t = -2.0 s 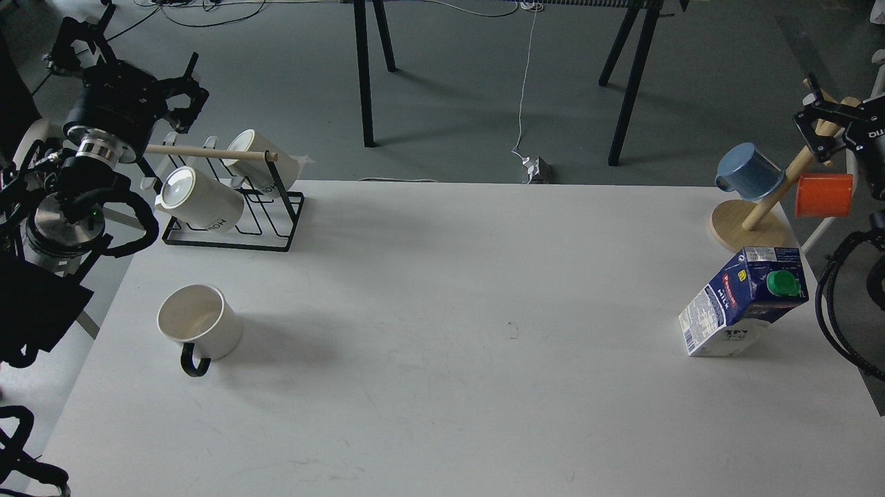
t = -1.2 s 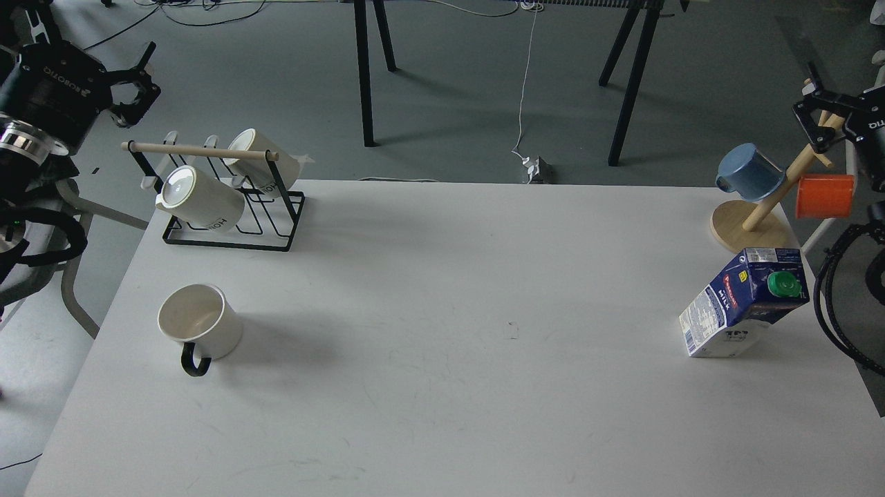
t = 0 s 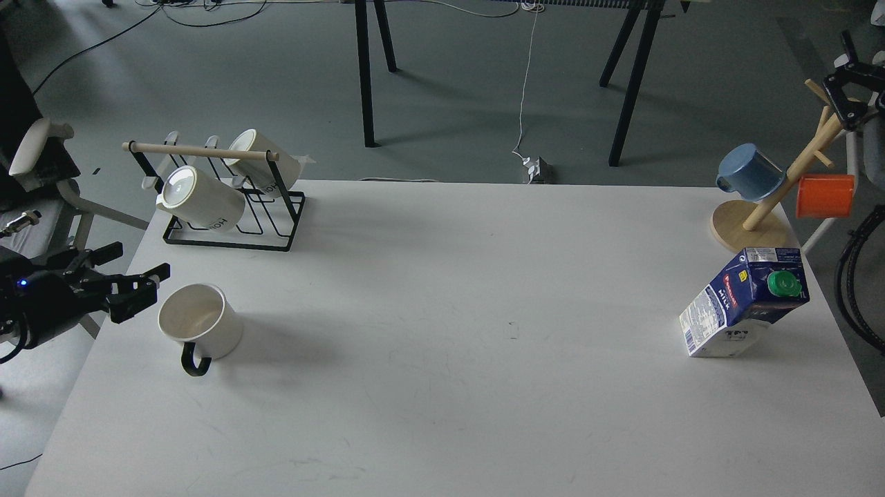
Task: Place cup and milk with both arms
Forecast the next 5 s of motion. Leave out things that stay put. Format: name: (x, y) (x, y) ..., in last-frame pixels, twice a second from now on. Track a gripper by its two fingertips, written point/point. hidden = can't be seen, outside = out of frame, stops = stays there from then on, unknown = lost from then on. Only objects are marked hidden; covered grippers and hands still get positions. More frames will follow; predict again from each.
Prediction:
white mug with black handle: (202, 326) (202, 326) (206, 329) (244, 304) (363, 294) (453, 321) (499, 350) stops
robot's left gripper: (162, 266)/(116, 247) (188, 297)/(152, 280) (181, 304)/(179, 303) (204, 283)/(204, 283) (346, 233)/(345, 232) (452, 285)/(451, 284) (495, 319)/(489, 310) (503, 335)/(474, 292) (491, 153)/(447, 137) outside outside
robot's right gripper: outside/(852, 32) outside/(866, 17) outside/(869, 17) outside/(871, 18) outside outside outside outside outside outside outside/(847, 270)

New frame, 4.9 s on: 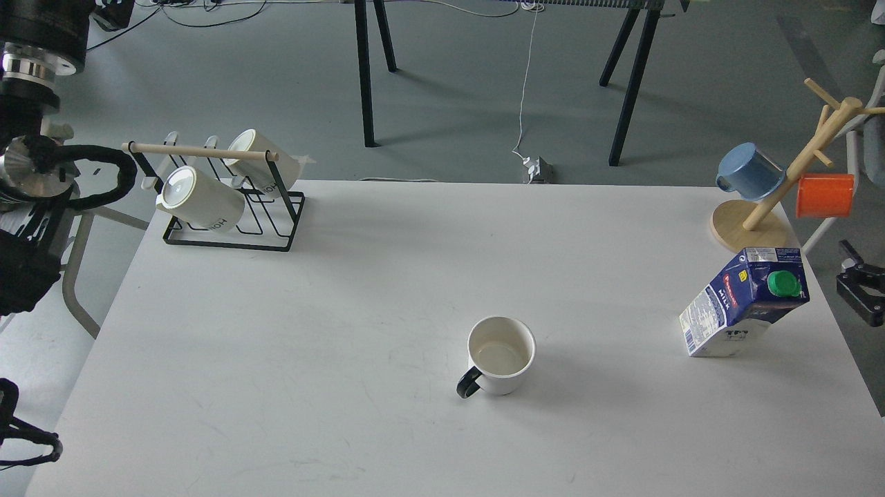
blue and white milk carton: (743, 302) (743, 302) (743, 302) (743, 302) (743, 301) (743, 301) (744, 301) (744, 301) (747, 301) (736, 291) (730, 287)
robot's right gripper: outside/(848, 248) outside/(817, 397) (803, 358)/(738, 380) (767, 334)/(704, 352) (778, 328)/(714, 344) (772, 315)/(708, 331) (777, 321)/(713, 337) (788, 314)/(722, 328) (793, 307)/(728, 320) (769, 293)/(716, 302) (747, 294)/(716, 300)

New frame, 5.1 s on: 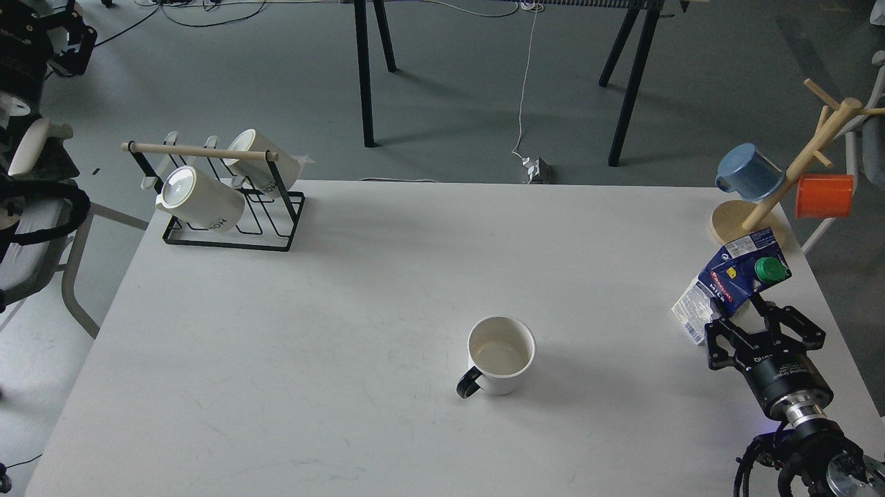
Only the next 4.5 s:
blue and white milk carton: (729, 286) (709, 273) (679, 271) (637, 279) (586, 292) (551, 299) stops
robot's left gripper: outside outside outside outside outside outside outside outside outside/(95, 31) unknown
robot's right gripper: (746, 295)/(715, 301) (723, 288)/(693, 296) (683, 289)/(675, 292) (622, 286)/(614, 289) (548, 328)/(541, 331) (563, 326)/(535, 340) (593, 340)/(539, 367) (788, 288)/(724, 322) outside/(824, 113) unknown

